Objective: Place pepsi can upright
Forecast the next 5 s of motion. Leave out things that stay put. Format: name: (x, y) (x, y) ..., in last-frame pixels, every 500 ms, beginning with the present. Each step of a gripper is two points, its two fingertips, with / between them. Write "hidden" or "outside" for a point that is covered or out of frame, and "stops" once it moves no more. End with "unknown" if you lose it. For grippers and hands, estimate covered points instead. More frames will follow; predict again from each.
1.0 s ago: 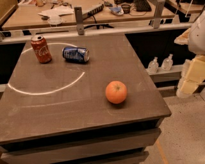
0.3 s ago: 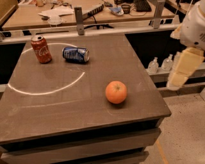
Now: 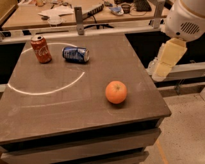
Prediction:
blue pepsi can: (76, 54) (76, 54) (76, 54) (76, 54) (76, 54) (76, 54) (76, 54) (76, 55) (76, 55) (78, 49) (79, 45)
robot gripper: (158, 78)/(162, 29) (125, 69)/(132, 28) (115, 65)/(123, 27) (108, 63)/(116, 28) (95, 60)/(102, 31) (83, 61)/(88, 33) (73, 61)/(77, 36) (67, 62)/(71, 40) (68, 63)/(71, 48) (71, 51)/(74, 41) (75, 46)/(78, 35)

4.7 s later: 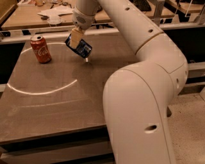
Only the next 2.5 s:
blue pepsi can: (79, 46) (79, 45) (84, 47) (89, 52) (90, 55) (90, 57)
robot gripper: (73, 47)/(76, 37) (76, 45)/(78, 35) (83, 48)/(85, 37) (89, 53)/(90, 41) (90, 56)/(92, 44) (92, 63)/(95, 42)

